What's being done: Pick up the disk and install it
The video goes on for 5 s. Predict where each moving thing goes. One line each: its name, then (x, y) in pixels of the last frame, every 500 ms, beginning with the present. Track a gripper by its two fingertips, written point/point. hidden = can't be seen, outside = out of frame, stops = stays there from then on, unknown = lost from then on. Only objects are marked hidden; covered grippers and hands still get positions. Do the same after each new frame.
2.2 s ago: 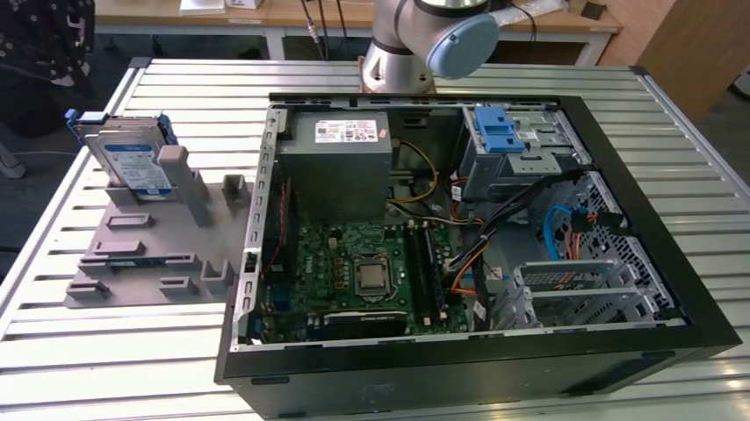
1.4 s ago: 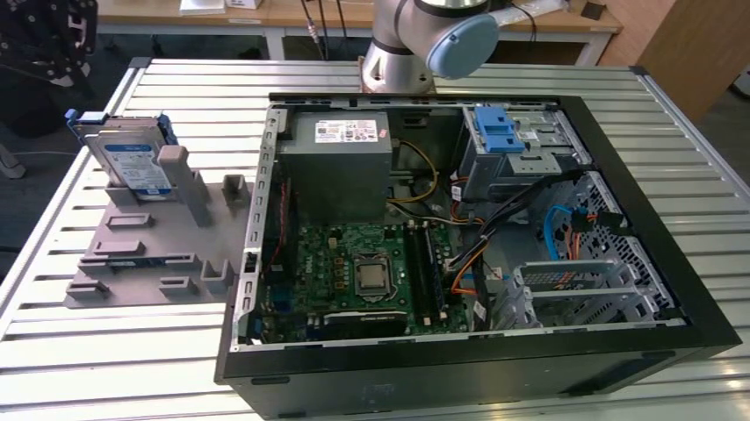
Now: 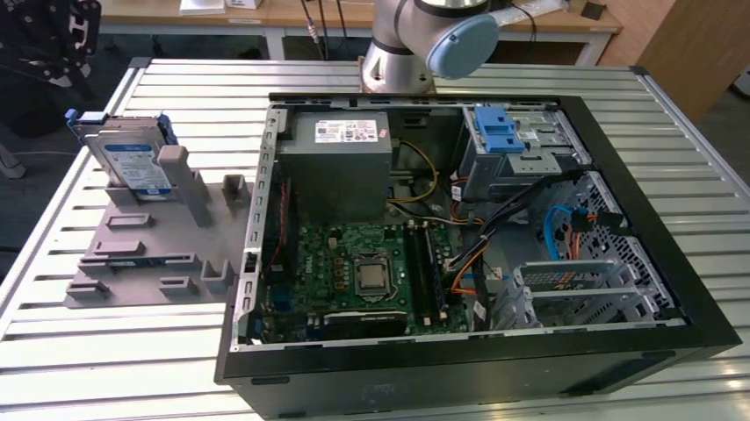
gripper: (90, 104)/(89, 104) (90, 104)/(89, 104) (89, 104)/(89, 104) (91, 101)/(83, 107) (95, 96)/(78, 112) (97, 93)/(76, 115) (98, 96)/(77, 118) (98, 98)/(79, 120) (97, 100)/(79, 123) (98, 102)/(80, 125) (100, 106)/(83, 128)

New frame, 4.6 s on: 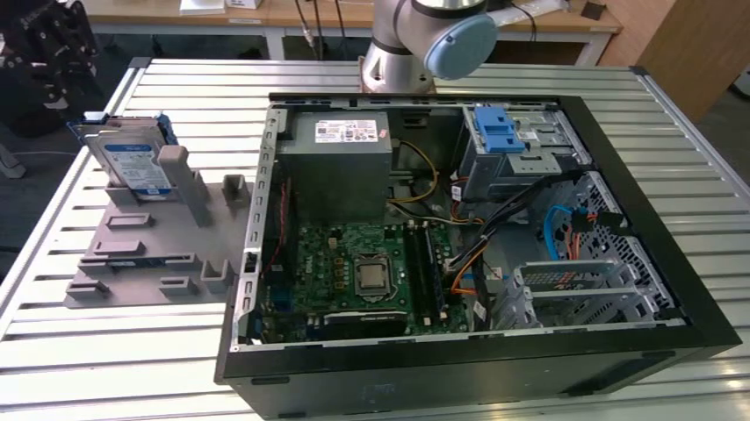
gripper: (98, 103)/(81, 125) (100, 107)/(83, 129) (104, 112)/(88, 134) (105, 115)/(89, 137) (106, 116)/(90, 138) (108, 119)/(92, 141) (110, 123)/(94, 145) (111, 125)/(96, 147) (112, 126)/(96, 148) (113, 128)/(98, 150) (113, 133)/(101, 151)

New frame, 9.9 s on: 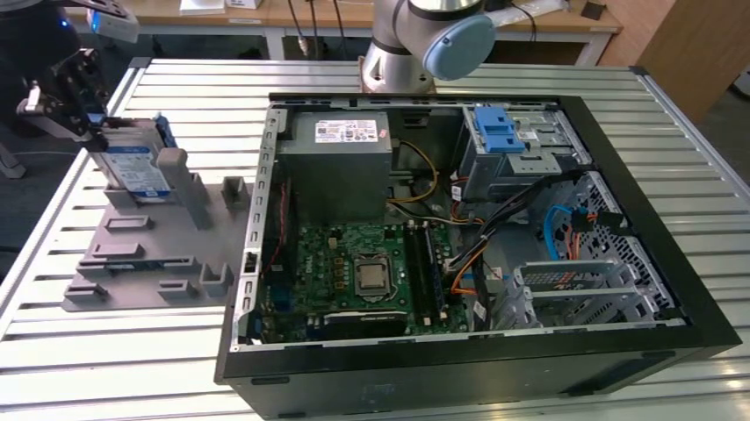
hard disk in blue caddy: (132, 159) (131, 157) (130, 155) (128, 153) (127, 151) (126, 150) (125, 147) (123, 145) (121, 142) (119, 139) (117, 135)
gripper: (110, 141)/(102, 155) (109, 139)/(101, 153) (107, 137)/(98, 150) (105, 134)/(97, 148) (104, 132)/(95, 145) (103, 130)/(94, 143) (102, 129)/(93, 142) (100, 125)/(91, 139) (97, 121)/(88, 134) (94, 117)/(85, 130) (92, 113)/(82, 127)

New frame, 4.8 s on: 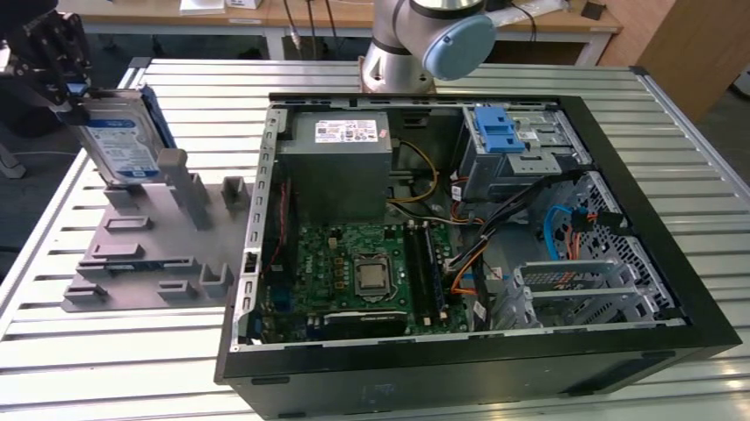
hard disk in blue caddy: (118, 137) (116, 132) (114, 129) (113, 126) (112, 123) (110, 120) (109, 117) (107, 114) (105, 112) stops
gripper: (93, 115)/(84, 128) (90, 111)/(81, 124) (88, 107)/(78, 120) (85, 103)/(75, 116) (83, 100)/(73, 113) (81, 97)/(71, 110) (79, 94)/(68, 107) (76, 90)/(66, 104) stops

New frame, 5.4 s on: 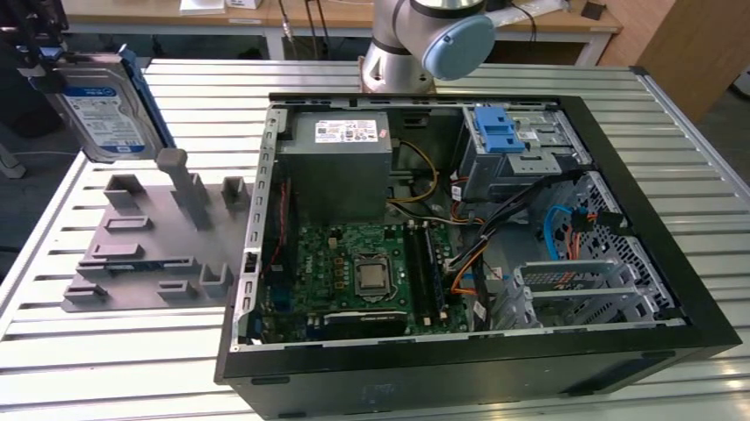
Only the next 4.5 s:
hard disk in blue caddy: (103, 106) (101, 102) (99, 98) (98, 95) (96, 92) (95, 89) (94, 86) (93, 83) (92, 81) (87, 72)
gripper: (71, 83)/(60, 97) (68, 78)/(57, 91) (65, 73)/(53, 86) (64, 71)/(52, 84) (61, 67)/(49, 80) (58, 61)/(45, 74) (56, 59)/(44, 72) (56, 59)/(44, 72) (54, 56)/(42, 69) (48, 46)/(35, 59)

